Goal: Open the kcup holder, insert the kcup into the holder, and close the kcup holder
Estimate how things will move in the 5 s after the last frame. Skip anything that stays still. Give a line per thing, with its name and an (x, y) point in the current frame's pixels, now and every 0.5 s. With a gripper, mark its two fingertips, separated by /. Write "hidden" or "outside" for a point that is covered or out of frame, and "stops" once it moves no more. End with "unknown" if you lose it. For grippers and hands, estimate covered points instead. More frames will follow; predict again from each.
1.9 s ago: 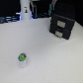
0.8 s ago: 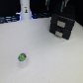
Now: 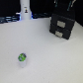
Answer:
black k-cup holder drawer with silver handle: (63, 22) (63, 22) (63, 22) (63, 22) (63, 22) (63, 22) (63, 22) (63, 22) (63, 22) (62, 22) (62, 24)
robot gripper: (56, 7)/(68, 10) (58, 12)/(70, 16) (59, 16)/(69, 20) (59, 19)/(69, 23) (59, 19)/(69, 23) (58, 18)/(68, 22) (57, 21)/(67, 25) (57, 25)/(66, 28) (57, 26)/(66, 29) (57, 26)/(65, 29) (55, 30)/(64, 32)

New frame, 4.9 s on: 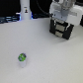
black k-cup holder drawer with silver handle: (62, 24) (61, 26) (61, 28) (61, 29) (60, 30) (60, 31) hidden hidden (60, 31) stops
robot gripper: (56, 29)/(64, 32) (55, 33)/(63, 36) (53, 35)/(63, 39) (52, 38)/(63, 42) (52, 39)/(62, 45) (49, 40)/(60, 47) (45, 41)/(57, 51) (42, 43)/(53, 55) (37, 43)/(44, 59) (32, 45)/(35, 62) (27, 49)/(28, 66)

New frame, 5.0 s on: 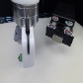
white k-cup with green lid: (22, 60) hidden (22, 60) (22, 60) (22, 60) (25, 56) (30, 45) (41, 28) (51, 18) (59, 15) (64, 15)
robot gripper: (26, 50)/(27, 66) (22, 55)/(21, 71) (22, 56)/(20, 72) (22, 57)/(20, 72) (22, 58)/(21, 68) (25, 53)/(24, 59) (30, 41)/(30, 48) (40, 24)/(43, 32) (50, 15)/(55, 20) (57, 12)/(63, 15) (61, 13)/(67, 16)

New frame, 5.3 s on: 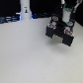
white k-cup with green lid: (67, 15) (67, 15) (66, 18) (64, 20) (64, 20) (64, 19) (64, 20) (63, 21) (63, 21) (63, 20) (63, 20)
robot gripper: (64, 13)/(70, 16) (64, 13)/(71, 16) (63, 16)/(69, 19) (61, 18)/(68, 21) (61, 19)/(68, 22) (61, 18)/(68, 20) (61, 18)/(67, 21) (60, 19)/(67, 22) (60, 20)/(67, 22) (60, 18)/(67, 21) (60, 18)/(67, 21)

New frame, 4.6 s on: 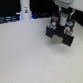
white k-cup with green lid: (64, 19) (63, 20) (62, 21) (62, 22) (61, 24) (61, 26) (61, 26) (61, 26) (61, 26) (61, 26) hidden
robot gripper: (61, 18)/(67, 20) (60, 18)/(66, 21) (59, 19)/(66, 22) (59, 20)/(66, 23) (58, 21)/(67, 24) (58, 21)/(69, 25) (57, 21)/(69, 25) (55, 21)/(69, 25) (53, 26)/(68, 31) (51, 35)/(66, 41) (51, 41)/(66, 45)

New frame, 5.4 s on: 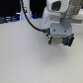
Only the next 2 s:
black k-cup holder drawer with silver handle: (60, 31) (61, 29) (61, 27) (62, 24) (63, 22)
robot gripper: (51, 44)/(64, 45) (55, 41)/(67, 41) (60, 38)/(70, 37) (62, 32)/(70, 30) (63, 27)/(70, 25)

